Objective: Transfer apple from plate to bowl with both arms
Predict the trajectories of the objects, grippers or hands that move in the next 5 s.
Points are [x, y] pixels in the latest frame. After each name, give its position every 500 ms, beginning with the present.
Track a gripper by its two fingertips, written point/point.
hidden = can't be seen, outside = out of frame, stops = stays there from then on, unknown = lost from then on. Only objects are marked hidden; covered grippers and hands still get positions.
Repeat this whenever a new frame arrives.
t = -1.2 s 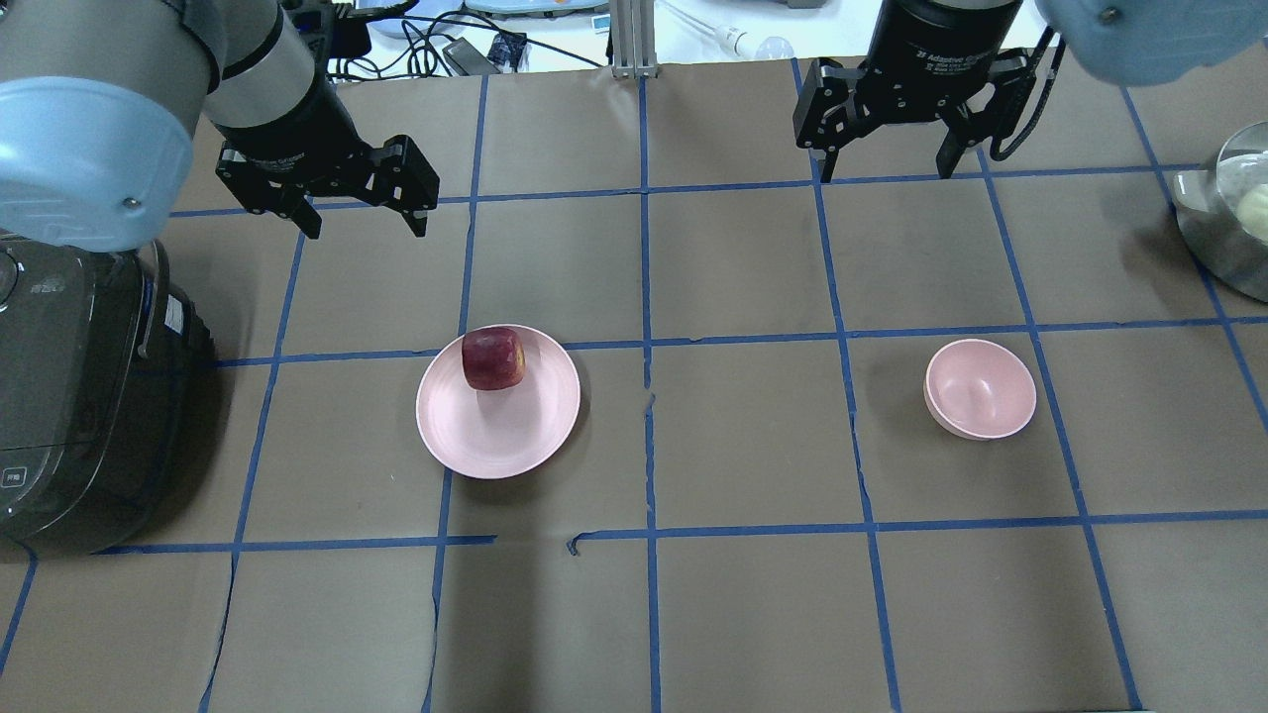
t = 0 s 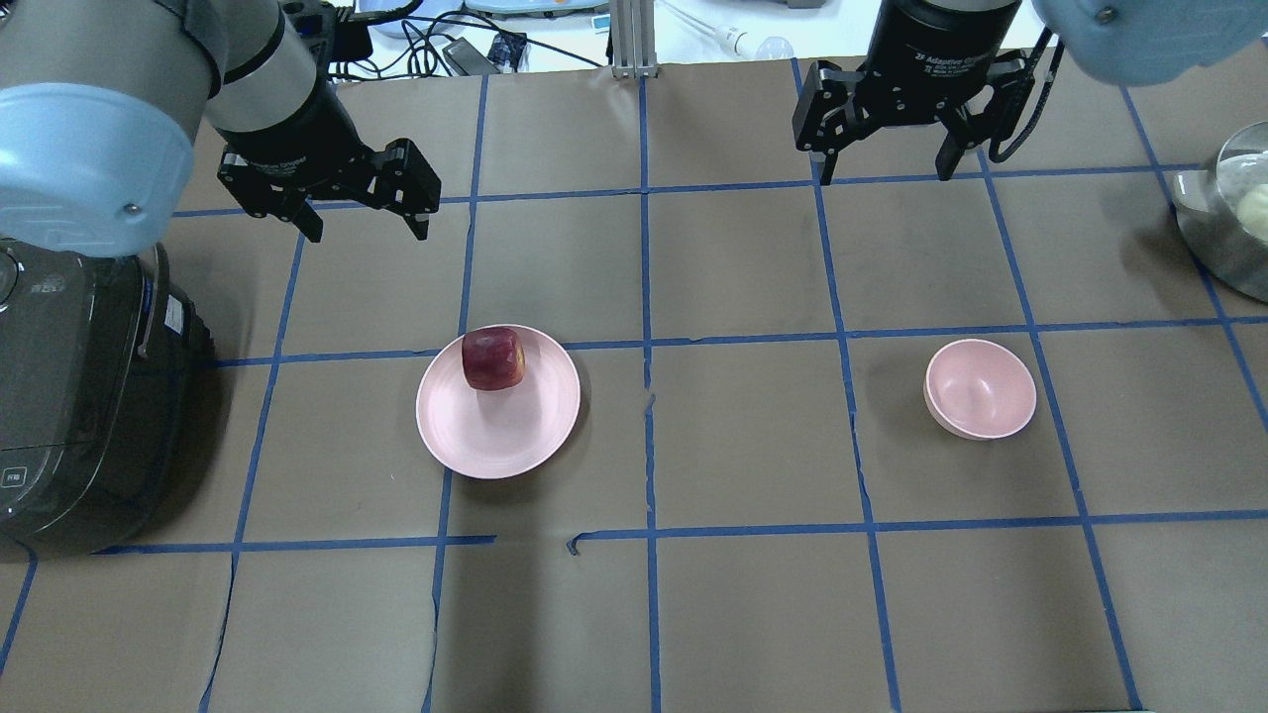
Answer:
small pink bowl: [979, 388] [979, 388] [979, 388] [979, 388] [979, 388] [979, 388] [979, 388] [983, 390] [889, 357] [810, 358] [753, 382]
robot's left gripper: [324, 235]/[421, 232] [323, 235]/[420, 231] [322, 234]/[418, 230] [323, 235]/[420, 231] [351, 252]/[441, 248] [409, 288]/[487, 280] [437, 349]/[509, 342] [448, 363]/[518, 356] [464, 369]/[527, 362] [476, 365]/[526, 360] [484, 341]/[535, 336]
robot's right gripper: [827, 175]/[935, 172] [827, 176]/[936, 173] [827, 176]/[936, 173] [829, 178]/[937, 175] [916, 205]/[1018, 205] [984, 296]/[1067, 297] [973, 376]/[1042, 377] [1012, 401]/[1022, 402] [951, 364]/[956, 364] [806, 368]/[810, 369] [786, 386]/[796, 387]

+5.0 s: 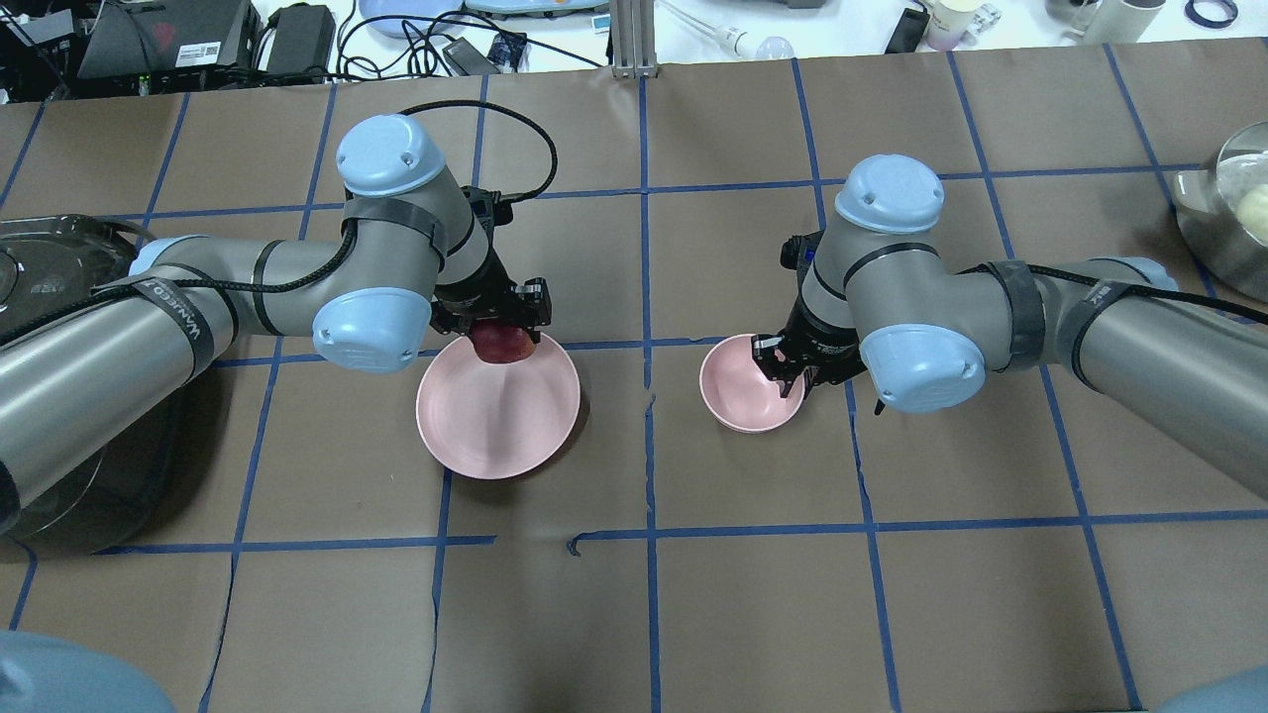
red apple: [501, 335] [557, 324] [636, 338] [701, 357] [738, 378] [751, 392] stops
robot's left gripper: [484, 341]/[535, 336] [536, 326]/[588, 316] [617, 347]/[670, 330] [677, 366]/[730, 348] [716, 384]/[769, 364] [725, 402]/[776, 383] [724, 396]/[783, 374] [678, 342]/[748, 313] [580, 299]/[657, 277] [353, 229]/[444, 213] [292, 205]/[393, 202]
robot's right gripper: [786, 386]/[796, 387] [779, 315]/[849, 320] [829, 218]/[934, 221] [840, 193]/[951, 195] stops

